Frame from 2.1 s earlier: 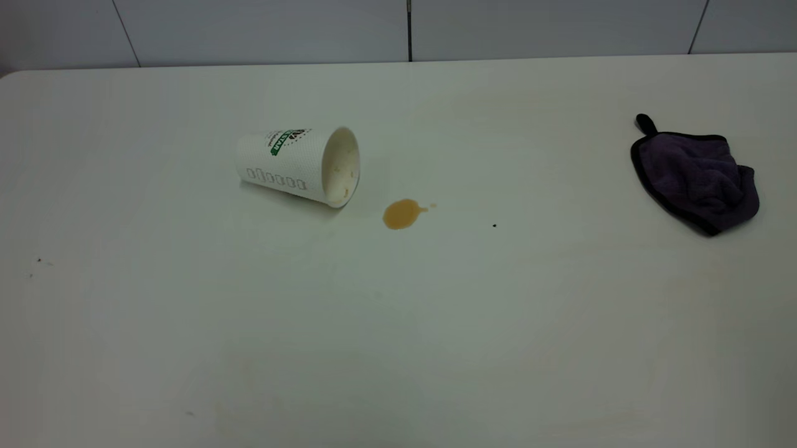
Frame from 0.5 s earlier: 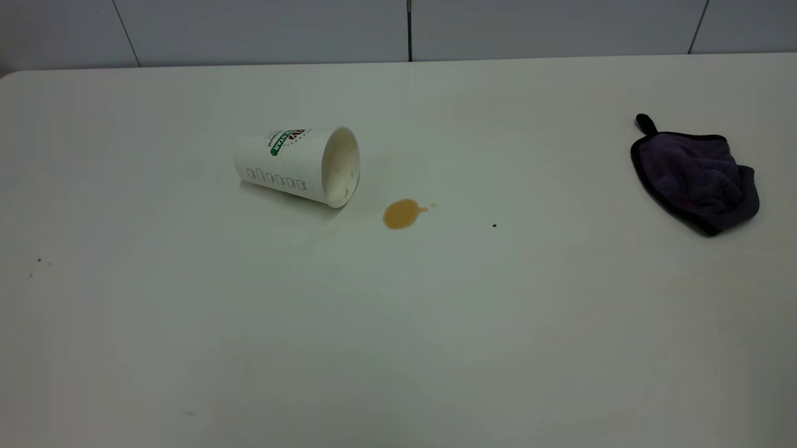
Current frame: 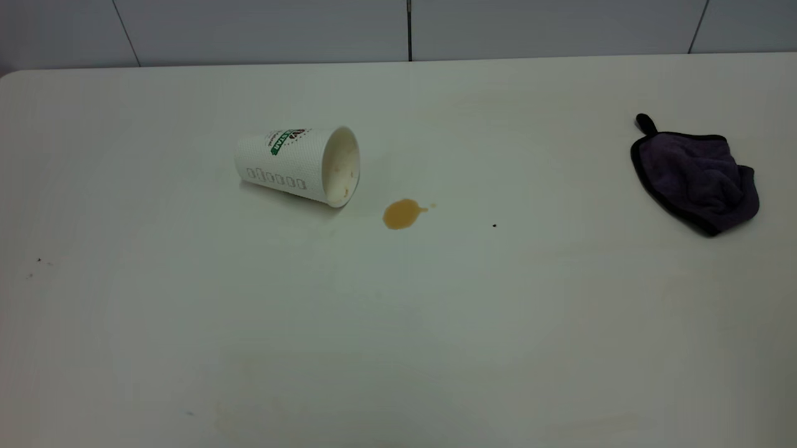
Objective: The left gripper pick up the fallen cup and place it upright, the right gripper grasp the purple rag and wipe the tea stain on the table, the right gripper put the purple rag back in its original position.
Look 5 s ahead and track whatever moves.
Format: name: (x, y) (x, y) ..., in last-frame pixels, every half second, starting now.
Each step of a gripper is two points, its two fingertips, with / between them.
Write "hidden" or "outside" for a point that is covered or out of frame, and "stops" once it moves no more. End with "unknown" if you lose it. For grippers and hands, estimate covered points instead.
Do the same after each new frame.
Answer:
white paper cup: (300, 164) (300, 164) (300, 164) (300, 164) (300, 164) (289, 158) (277, 151) (269, 145) (268, 139) stops
robot's left gripper: outside outside outside/(156, 15) (262, 61)/(316, 104) (305, 95)/(346, 136) (306, 106)/(340, 147) (281, 119)/(292, 135) (257, 42)/(257, 42) (242, 46)/(242, 46) (231, 99)/(231, 99) (239, 111)/(246, 111)

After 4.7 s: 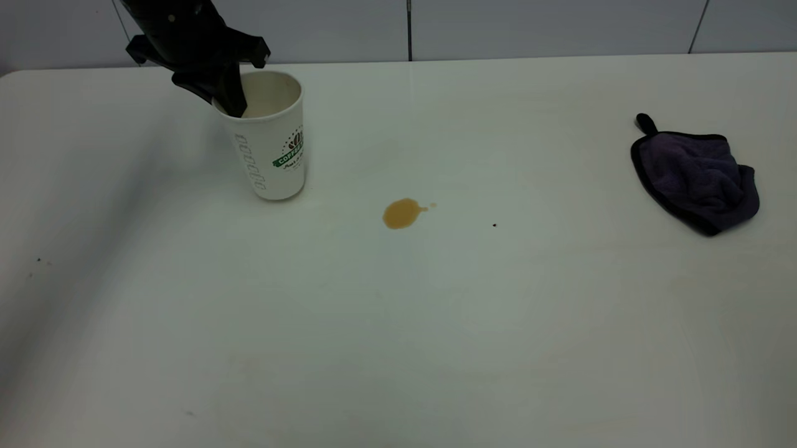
robot's left gripper: (237, 110)/(237, 110) (233, 111)/(254, 111) (192, 2)/outside outside outside outside outside outside outside stops

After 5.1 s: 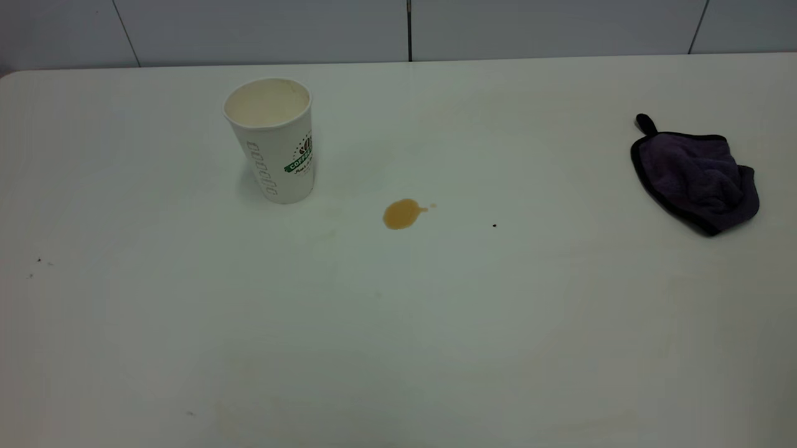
purple rag: (695, 178) (695, 178) (695, 178) (695, 178) (695, 178) (696, 180) (614, 188) (512, 216) (409, 245) (389, 235) (422, 199)
robot's right gripper: outside outside outside (716, 85)/(787, 72) (667, 148)/(727, 137) (671, 164)/(705, 159) (592, 171)/(597, 170) (421, 240)/(426, 238) (347, 263)/(352, 260) (350, 206)/(355, 205) (461, 151)/(466, 151)

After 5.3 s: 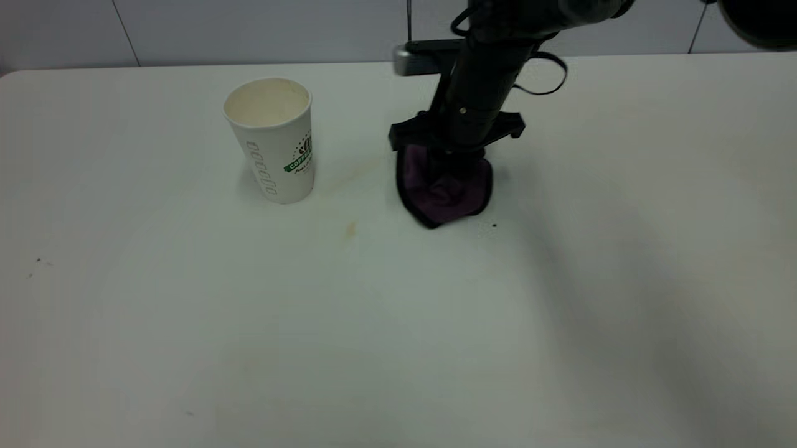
purple rag: (443, 177) (430, 188) (417, 199) (497, 193) (608, 182) (679, 174) stops
robot's right gripper: (416, 163)/(421, 163) (330, 212)/(336, 211) (355, 211)/(362, 211) (561, 164)/(568, 163) (664, 162)/(673, 162) (655, 130)/(713, 125) outside outside outside outside outside

